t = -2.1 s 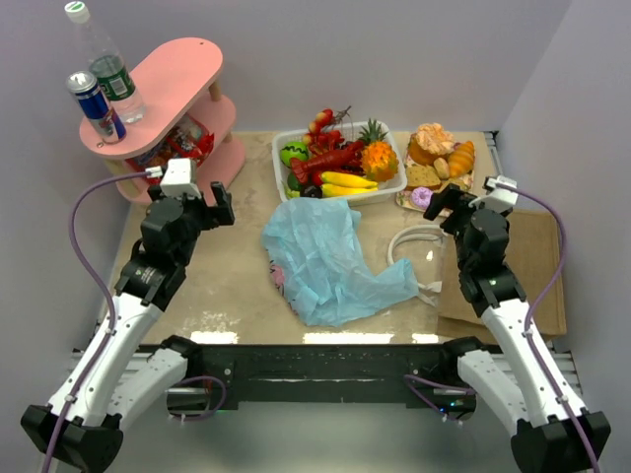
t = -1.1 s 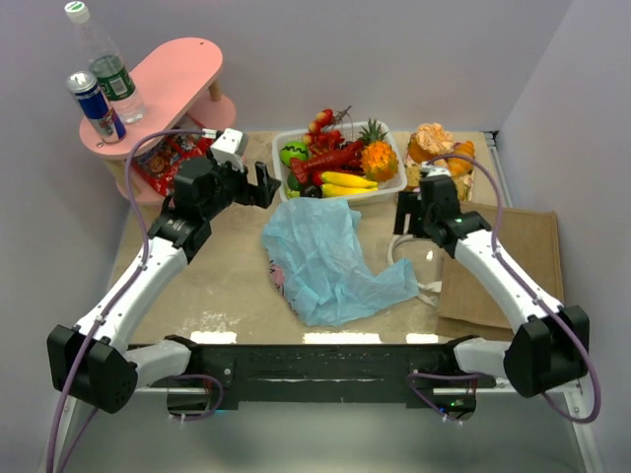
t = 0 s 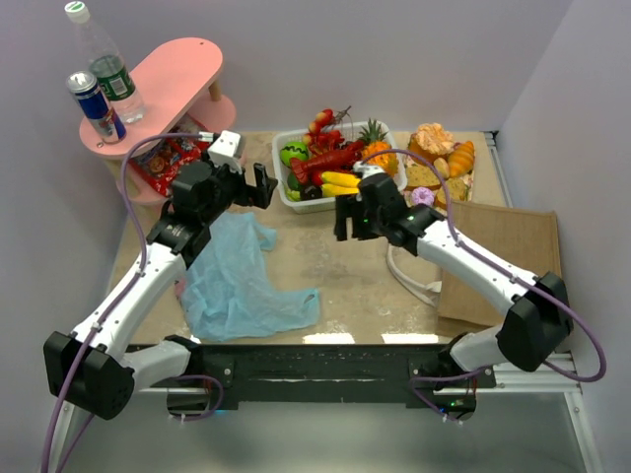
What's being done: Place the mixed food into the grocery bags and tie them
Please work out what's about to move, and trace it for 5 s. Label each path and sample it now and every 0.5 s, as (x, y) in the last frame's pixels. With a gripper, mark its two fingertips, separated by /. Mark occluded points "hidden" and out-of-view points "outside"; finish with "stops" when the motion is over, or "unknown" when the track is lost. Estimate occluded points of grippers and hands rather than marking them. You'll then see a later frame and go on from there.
brown tote bag: (498, 273) (498, 273) (498, 273) (504, 275) (520, 270) (481, 254) (419, 217) (405, 222) (402, 226) (379, 229) (332, 238)
robot's left gripper: (243, 170)/(276, 180) (250, 171)/(282, 183) (251, 171)/(283, 183) (252, 171)/(283, 184) (254, 172)/(285, 184) (254, 170)/(285, 185) (272, 156)/(298, 179) (344, 177)/(359, 206) (375, 188)/(391, 213) (370, 195)/(371, 196) (317, 174)/(318, 175)
robot's right gripper: (335, 232)/(363, 228) (381, 256)/(403, 253) (386, 257)/(397, 255) (396, 257)/(397, 256) (439, 218)/(441, 218) (475, 171)/(478, 172) (425, 149)/(427, 149) (398, 154)/(400, 154) (389, 159)/(390, 159) (388, 155)/(393, 154) (374, 162)/(383, 161)

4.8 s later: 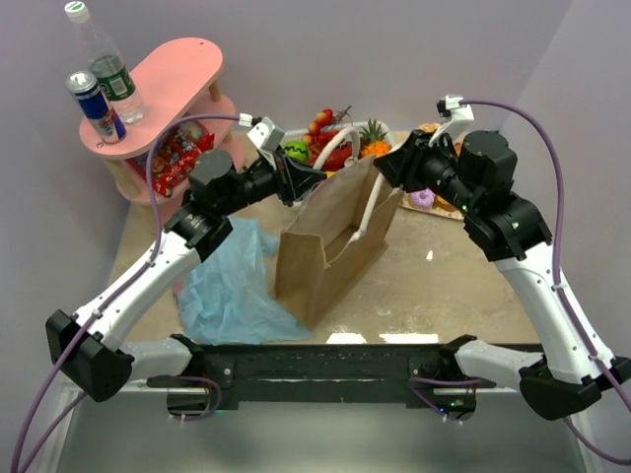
light blue plastic bag: (232, 287) (233, 289) (234, 291) (235, 291) (240, 292) (244, 293) (244, 295) (253, 296) stops
brown tote bag: (332, 237) (332, 240) (332, 242) (335, 243) (339, 245) (342, 246) (343, 247) (345, 238) (343, 246) stops
robot's left gripper: (325, 172)/(326, 173) (308, 190)/(309, 190) (303, 194)/(304, 195) (303, 195)/(304, 196) (288, 186)/(291, 188) (262, 165)/(294, 182) (303, 189)/(328, 207) (295, 191)/(295, 191) (283, 187)/(302, 203) (216, 137)/(260, 151) (171, 125)/(217, 129)
robot's right gripper: (377, 159)/(386, 158) (381, 193)/(406, 192) (402, 174)/(436, 175) (358, 222)/(383, 228) (371, 224)/(374, 225) (380, 226)/(382, 226) (383, 227)/(386, 227) (406, 220)/(406, 220) (403, 234)/(403, 234) (394, 231)/(394, 231) (394, 231)/(394, 231)

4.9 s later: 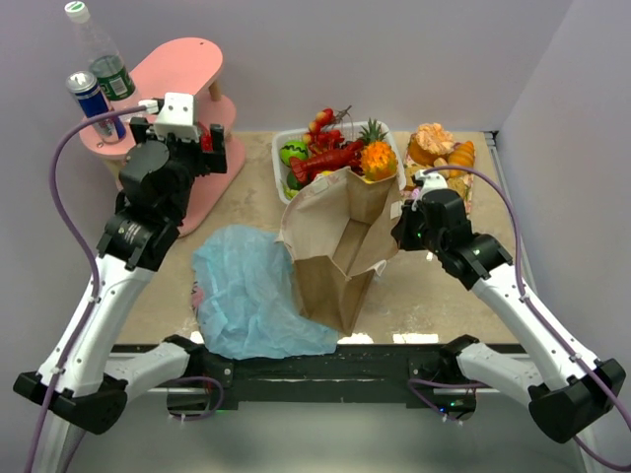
blue and silver can: (98, 108) (98, 108) (98, 108) (98, 108) (98, 108) (97, 109) (96, 112) (99, 117) (106, 116) (130, 118) (179, 125)
robot's left gripper: (170, 130)/(218, 134) (147, 124)/(194, 123) (87, 140)/(136, 129) (79, 137)/(125, 126) (77, 124)/(119, 114) (88, 119)/(114, 114) (89, 126)/(115, 121) (91, 129)/(118, 124) (99, 129)/(125, 125) (112, 128)/(140, 127) (170, 129)/(196, 138)

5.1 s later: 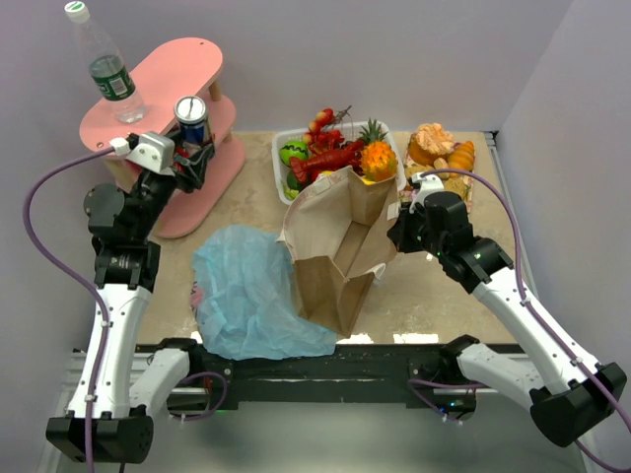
blue and silver can: (195, 127) (254, 148) (332, 194) (339, 225) (339, 251) stops
clear water bottle with green label: (107, 67) (107, 67) (107, 67) (107, 67) (107, 67) (107, 67) (106, 66) (102, 65) (116, 61) (280, 81) (335, 168)
robot's left gripper: (185, 130)/(210, 142) (244, 142)/(262, 159) (327, 194)/(337, 212) (330, 206)/(346, 234) (270, 155)/(304, 175) (118, 106)/(166, 97) (94, 117)/(137, 105) (98, 96)/(134, 89) (119, 88)/(138, 87) (277, 103)/(293, 112) (351, 198)/(361, 210)

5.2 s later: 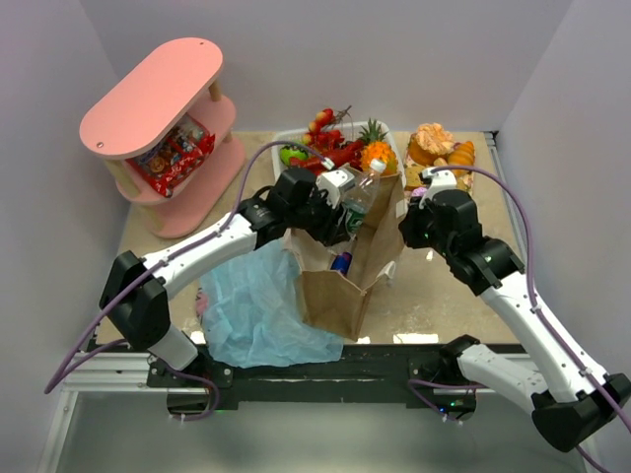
blue and silver can: (344, 256) (345, 255) (345, 254) (357, 251) stops
clear water bottle with green label: (357, 205) (343, 256) (325, 258) (335, 252) (341, 254) stops
red snack packet: (168, 153) (168, 153) (168, 153) (168, 153) (168, 153) (168, 153) (168, 153) (181, 154) (208, 156) (235, 163) (264, 179)
robot's left gripper: (339, 227)/(350, 237) (336, 227)/(357, 250) (276, 190)/(308, 210) (296, 221)/(296, 222) (285, 196)/(312, 212) (199, 148)/(237, 160) (183, 141)/(216, 155) (186, 142)/(205, 150) (199, 150)/(199, 150) (217, 145)/(217, 145) (233, 144)/(233, 144)
robot's right gripper: (401, 225)/(404, 224) (402, 222)/(405, 222) (404, 218)/(408, 218) (402, 206)/(404, 206) (407, 194)/(409, 194) (407, 200)/(409, 199) (403, 201)/(406, 200) stops

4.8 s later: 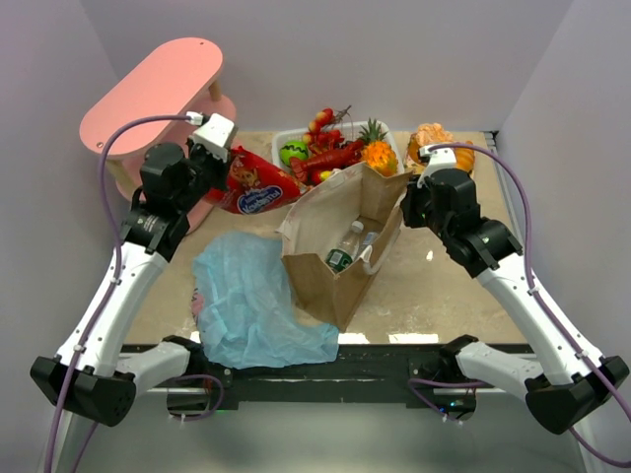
brown tote bag: (340, 242) (340, 242) (340, 243) (340, 244) (344, 245) (346, 246) (342, 247) (340, 247) (345, 250) (354, 235) (389, 229)
blue and silver can: (362, 251) (362, 251) (362, 251) (362, 251) hidden hidden hidden hidden (366, 249) (384, 241) (412, 237)
clear water bottle with green label: (341, 254) (341, 254) (341, 254) (341, 254) (344, 257) (344, 258) (343, 256) (341, 254) (343, 254) (360, 245) (389, 240)
red snack packet: (251, 184) (280, 172) (322, 186) (324, 214) (336, 229) (340, 233) (333, 233) (328, 234) (336, 238) (338, 237) (373, 255)
robot's left gripper: (234, 151)/(234, 151) (235, 116)/(235, 116) (309, 141)/(309, 141) (315, 183)/(315, 183) (335, 201)/(335, 201) (342, 201)/(365, 227) (309, 170)/(341, 196) (236, 182)/(273, 192) (251, 199)/(283, 210) (290, 208)/(291, 208) (353, 216)/(353, 216)
robot's right gripper: (402, 203)/(404, 202) (402, 203)/(404, 202) (403, 203)/(405, 203) (405, 204)/(407, 204) (406, 204)/(409, 203) (397, 222)/(430, 220) (391, 243)/(422, 245) (388, 247)/(396, 248) (402, 250)/(403, 251) (412, 233)/(412, 233) (435, 220)/(435, 220)

